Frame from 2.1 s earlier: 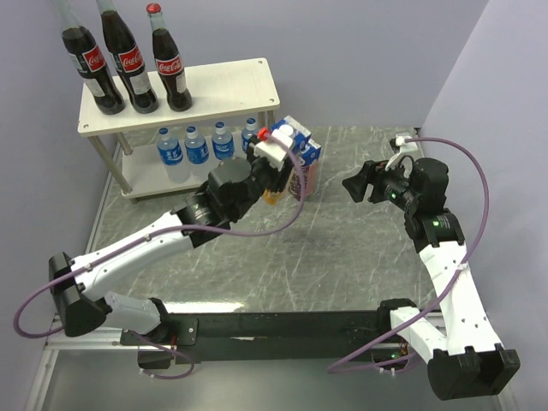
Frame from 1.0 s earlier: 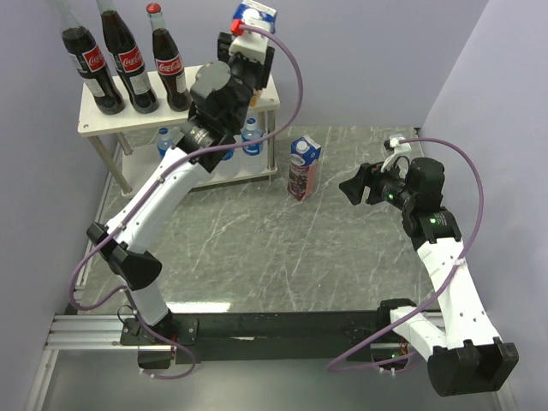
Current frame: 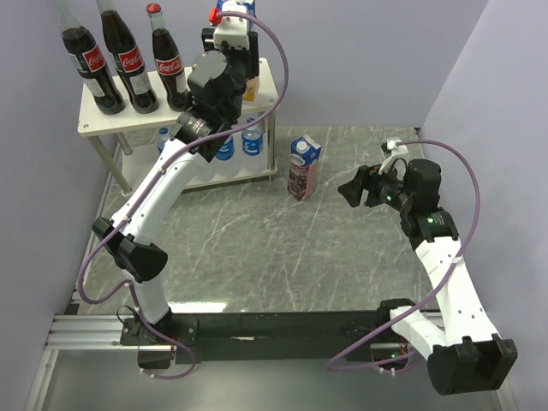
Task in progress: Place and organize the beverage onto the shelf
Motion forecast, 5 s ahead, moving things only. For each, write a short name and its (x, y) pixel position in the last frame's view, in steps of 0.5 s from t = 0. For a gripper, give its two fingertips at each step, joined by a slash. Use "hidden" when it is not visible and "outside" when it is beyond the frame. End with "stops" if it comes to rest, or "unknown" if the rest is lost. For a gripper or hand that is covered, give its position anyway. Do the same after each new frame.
pineapple juice carton: (240, 49) (226, 53) (217, 55) (209, 55) (205, 54) stops
robot's left gripper: (226, 36)/(249, 38) (211, 42)/(235, 42) (201, 44)/(224, 44) (196, 45)/(219, 44) (191, 45)/(214, 43) stops

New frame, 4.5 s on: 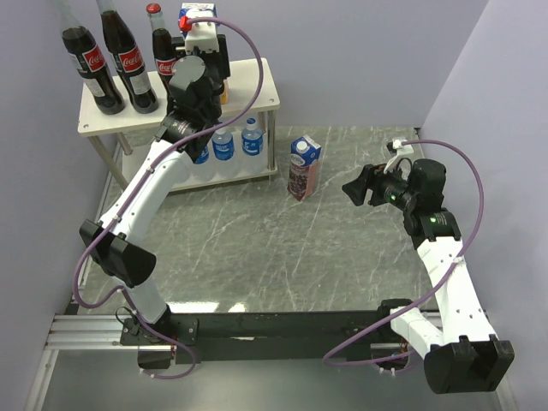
robot's left gripper: (192, 44)/(215, 43) (190, 45)/(217, 43) (190, 43)/(218, 41) (187, 40)/(219, 37) (184, 36)/(219, 32) (183, 35)/(218, 31) (185, 33)/(215, 29) (188, 30)/(215, 27) (188, 28)/(215, 25) (188, 27)/(217, 24) (186, 30)/(222, 26)

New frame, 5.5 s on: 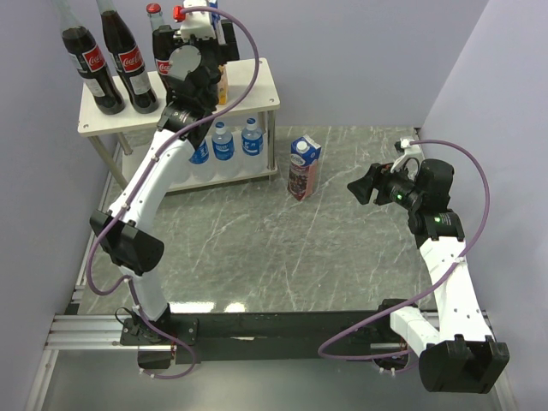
robot's left gripper: (186, 30)/(225, 26) (178, 23)/(219, 19) (177, 25)/(220, 23) (161, 35)/(207, 34) (196, 162)/(227, 178) (205, 201)/(231, 221) stops
robot's right gripper: (349, 184)/(368, 180) (349, 184)/(368, 181) (349, 185)/(368, 181) (343, 196)/(361, 184) (338, 216)/(348, 195) (317, 177)/(329, 158) (300, 159)/(319, 146) (298, 150)/(318, 138) (300, 156)/(317, 137) (298, 159)/(312, 141) (301, 158)/(312, 143)

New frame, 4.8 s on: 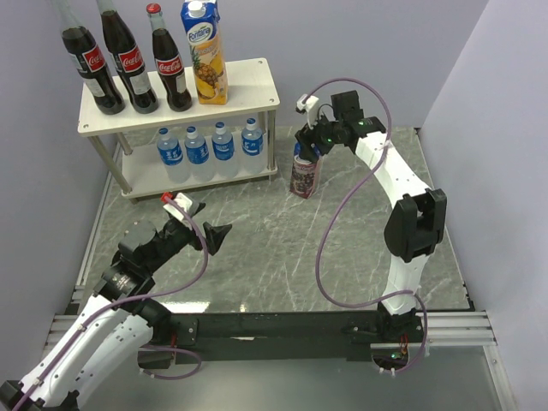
grape juice carton: (307, 167) (307, 175) (307, 191) (307, 199) (307, 198) (307, 197) (307, 197) (307, 197) (306, 197) (298, 213) (290, 226)
robot's left gripper: (205, 205)/(231, 224) (226, 200)/(248, 215) (274, 198)/(296, 217) (292, 186)/(315, 204) (294, 190)/(317, 209) (297, 192)/(318, 210) (301, 192)/(319, 208) (302, 192)/(319, 208) (300, 192)/(317, 208) (289, 215)/(303, 230) (284, 219)/(298, 234)
robot's right gripper: (301, 157)/(312, 142) (305, 164)/(317, 151) (304, 177)/(318, 167) (303, 180)/(318, 170) (302, 182)/(317, 172) (303, 180)/(318, 171) (305, 178)/(321, 169) (305, 178)/(321, 169) (305, 177)/(320, 169) (304, 157)/(320, 147) (324, 147)/(342, 137)

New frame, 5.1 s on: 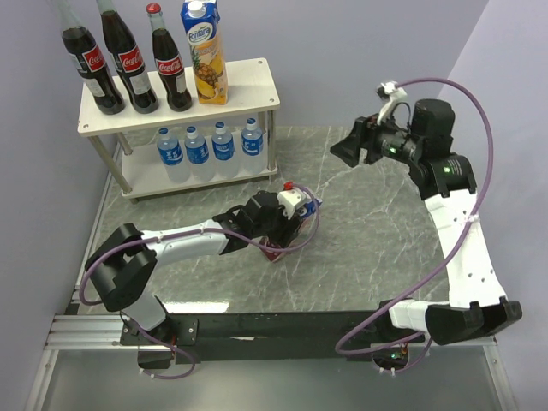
grape juice carton: (290, 225) (289, 192) (286, 155) (282, 116) (280, 96) (276, 81) (271, 69) (266, 59) (261, 53) (255, 53) (249, 54)
robot's left gripper: (283, 219)/(298, 234) (281, 189)/(298, 204) (274, 153)/(293, 167) (269, 112)/(292, 126) (264, 95)/(288, 108) (263, 78)/(288, 91) (260, 69)/(285, 81) (252, 60)/(277, 70) (248, 53)/(274, 61) (241, 54)/(267, 60) (235, 56)/(261, 58)
robot's right gripper: (331, 148)/(349, 140) (335, 175)/(352, 170) (337, 176)/(354, 170) (335, 178)/(352, 171) (333, 181)/(349, 174) (332, 183)/(347, 175) stops

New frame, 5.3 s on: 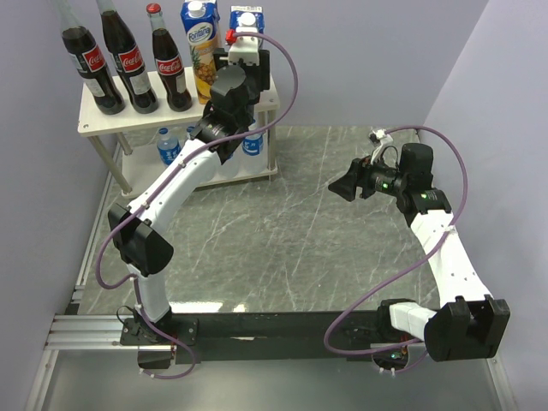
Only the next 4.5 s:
robot's left gripper: (233, 57)/(260, 58) (229, 56)/(260, 56) (225, 50)/(258, 49) (229, 47)/(258, 47) (227, 46)/(259, 45) (222, 26)/(257, 23) (219, 20)/(256, 17) (219, 21)/(258, 17) (207, 15)/(250, 10) (210, 31)/(252, 35)

